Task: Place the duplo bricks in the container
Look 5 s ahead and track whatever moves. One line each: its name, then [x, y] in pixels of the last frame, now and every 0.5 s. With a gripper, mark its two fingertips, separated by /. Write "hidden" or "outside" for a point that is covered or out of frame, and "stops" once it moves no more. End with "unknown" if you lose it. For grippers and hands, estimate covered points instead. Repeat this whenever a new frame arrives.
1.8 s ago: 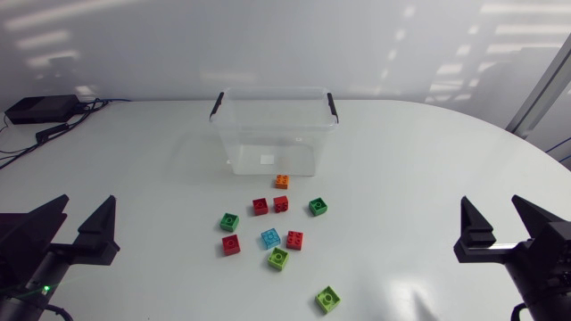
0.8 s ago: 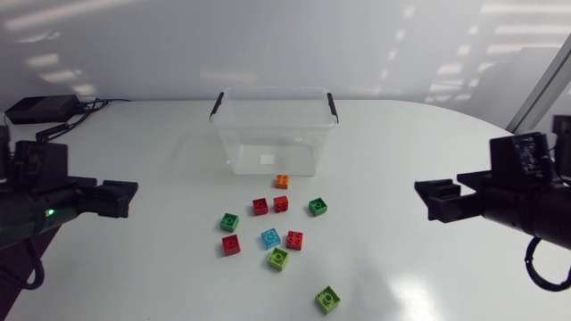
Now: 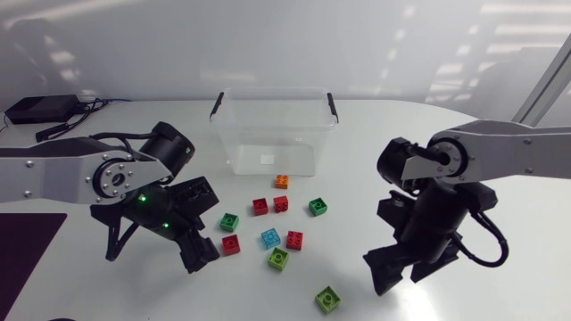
lime green duplo brick: hidden hidden hidden hidden [376, 237] [353, 161] [320, 114] [310, 124] [307, 146] [306, 155] [306, 155]
red duplo brick: [231, 244] [231, 244] [231, 244] [231, 244] [231, 244] [230, 246] [212, 195] [222, 170] [239, 155] [245, 149] [245, 149]
robot's left gripper: [202, 234]/[216, 266] [206, 229]/[219, 261] [202, 229]/[214, 261] [206, 228]/[217, 261] [222, 233]/[226, 266] [232, 247]/[233, 264] [213, 211]/[215, 224] [219, 110]/[226, 121] [234, 98]/[247, 108] [206, 95]/[227, 112] [203, 183]/[220, 205]
robot's right gripper: [377, 297]/[416, 283] outside outside [379, 313]/[391, 304] [364, 243]/[376, 236] [346, 161]/[358, 158] [308, 101]/[319, 100] [300, 117]/[320, 113] [307, 118]/[346, 108] [305, 208]/[338, 194] [303, 213]/[330, 201]

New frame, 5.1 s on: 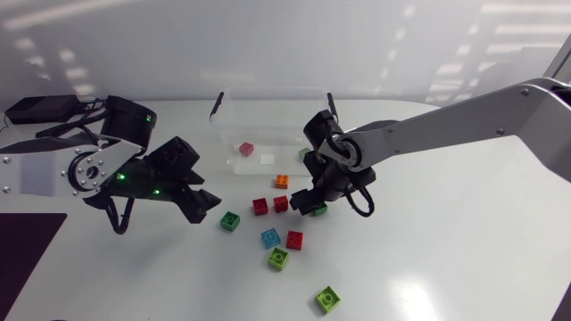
dark green duplo brick: [318, 206] [330, 214] [324, 134] [315, 108] [299, 144] [286, 165] stops
green duplo brick: [230, 220] [230, 220] hidden hidden hidden hidden [263, 152] stops
lime green duplo brick: [327, 300] [327, 300] [327, 300] [327, 300] [327, 300] [327, 300] [327, 300] [330, 300] [331, 261] [322, 171] [312, 116]
robot's left gripper: [204, 188]/[221, 210] [221, 219]/[234, 240] [232, 223]/[238, 233] [214, 177]/[222, 187] [227, 95]/[237, 103] [245, 99]/[254, 105] [221, 86]/[244, 98] [217, 152]/[237, 180] [241, 205]/[251, 235] [257, 192]/[265, 218] [252, 215]/[255, 225]
robot's right gripper: [304, 211]/[329, 200] [322, 214]/[332, 209] [319, 128]/[333, 123] [304, 109]/[316, 106] [303, 114]/[330, 108] [305, 205]/[342, 186] [315, 293]/[348, 268] [318, 307]/[339, 289] [324, 279]/[335, 271] [314, 171]/[327, 167] [301, 110]/[314, 109]

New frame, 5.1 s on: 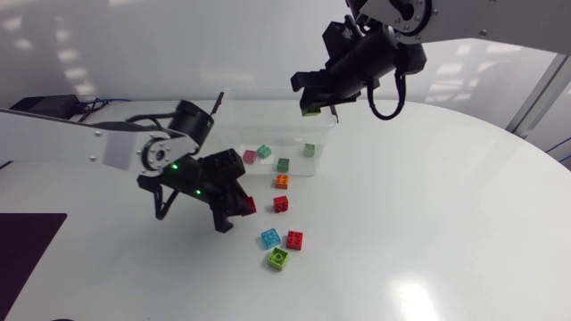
lime green duplo brick: [310, 108] [306, 104] [299, 129] [293, 154] [293, 154] hidden [293, 154] stops
red duplo brick: [247, 206] [235, 142] [244, 105] [252, 69] [260, 163] [265, 164] stops
red duplo brick: [294, 240] [294, 240] [294, 240] [294, 240] [294, 240] [293, 243] [314, 200] [324, 165] [323, 136] [311, 107] [277, 139]
translucent blue duplo brick: [270, 238] [270, 238] [270, 238] [270, 238] [270, 238] [270, 238] [270, 238] [270, 238] [270, 235] [268, 221] [249, 116]
robot's left gripper: [248, 207]/[251, 218] [236, 142]/[241, 156] [244, 60]/[254, 67] [246, 70]/[258, 76] [228, 70]/[252, 85] [217, 162]/[233, 192] [250, 215]/[259, 246] [261, 223]/[269, 254] [264, 230]/[271, 261] [267, 236]/[270, 248] [243, 129]/[250, 141]
robot's right gripper: [302, 107]/[314, 106] [299, 104]/[312, 104] [302, 135]/[336, 125] [304, 235]/[330, 211] [295, 254]/[313, 227] [295, 249]/[301, 239] [321, 222]/[327, 212] [325, 158]/[333, 150] [328, 144]/[336, 138] [309, 109]/[319, 106] [295, 119]/[321, 110]

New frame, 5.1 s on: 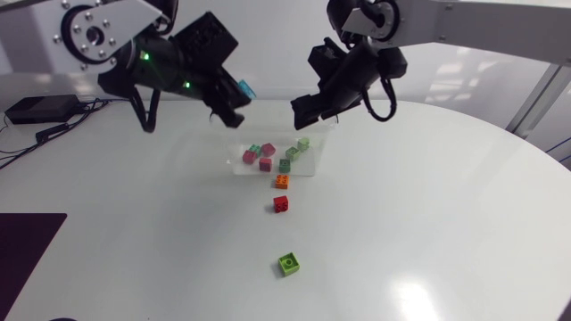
translucent blue duplo brick: [244, 91] [262, 81] [260, 146] [261, 149] [261, 151] [261, 151] [261, 151] [261, 151] hidden [261, 151] [261, 151]
lime green duplo brick: [288, 264] [288, 264] [288, 264] [292, 261] [323, 215] [334, 149] [329, 104] [316, 100] [310, 103] [307, 154] [311, 167]
red duplo brick: [280, 204] [280, 204] hidden [280, 204] [280, 204] [280, 204] [280, 204] [280, 204] [282, 204] [255, 149] [238, 62]
robot's left gripper: [242, 98]/[250, 109] [255, 82]/[264, 89] [241, 69]/[266, 87] [206, 67]/[240, 93] [225, 158]/[244, 194] [262, 195]/[275, 227] [271, 190]/[283, 219] [269, 191]/[280, 219] [278, 201]/[282, 212] [251, 156]/[255, 165] [236, 71]/[243, 77]
robot's right gripper: [295, 129]/[324, 119] [292, 229]/[323, 209] [276, 271]/[303, 251] [282, 269]/[296, 259] [317, 219]/[328, 215] [327, 148]/[339, 147] [323, 104]/[334, 105] [308, 101]/[318, 102] [305, 100]/[315, 101] [298, 109]/[324, 109] [277, 121]/[317, 117]

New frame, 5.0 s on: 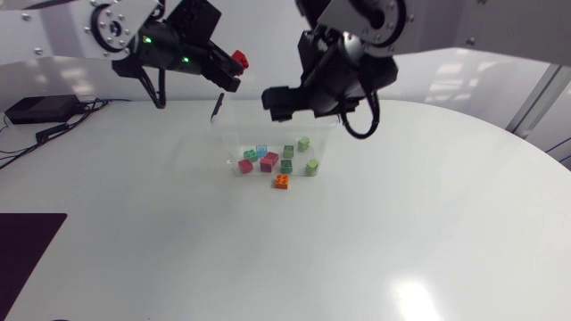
red duplo brick: [238, 62] hidden hidden hidden [254, 143] stops
orange duplo brick: [282, 181] [282, 181] hidden [282, 181] [282, 181] [282, 181] [282, 179] [280, 166] [288, 120] [298, 126] [301, 146]
robot's left gripper: [236, 71]/[243, 77] [243, 86]/[259, 96] [226, 84]/[254, 99] [207, 81]/[238, 97] [195, 79]/[228, 94] [192, 77]/[226, 92] [189, 73]/[224, 89] [164, 67]/[202, 83] [136, 72]/[179, 89] [119, 78]/[165, 97] [72, 78]/[127, 98]
robot's right gripper: [277, 121]/[317, 117] [272, 184]/[308, 174] [261, 195]/[295, 189] [269, 184]/[299, 184] [272, 180]/[296, 182] [276, 182]/[297, 184] [279, 183]/[290, 185] [276, 183]/[289, 183] [287, 96]/[301, 99] [284, 112]/[316, 113] [344, 74]/[389, 79]

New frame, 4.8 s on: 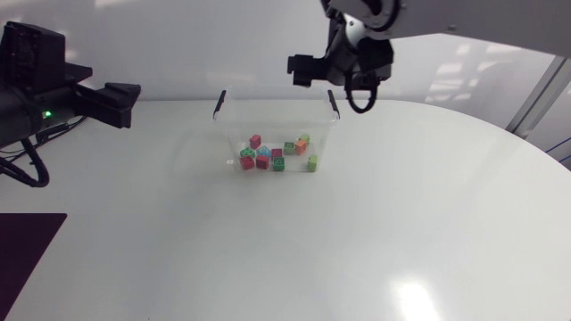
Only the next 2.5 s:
robot's left gripper: [97, 78]/[147, 98] [47, 92]/[107, 112] [19, 115]/[86, 134] [22, 149]/[88, 165] [52, 181]/[109, 189] [75, 201]/[124, 204]
robot's right gripper: [308, 86]/[348, 89] [406, 89]/[457, 96] [490, 122]/[552, 131] [505, 157]/[568, 166] [472, 182]/[527, 187] [449, 198]/[499, 199]

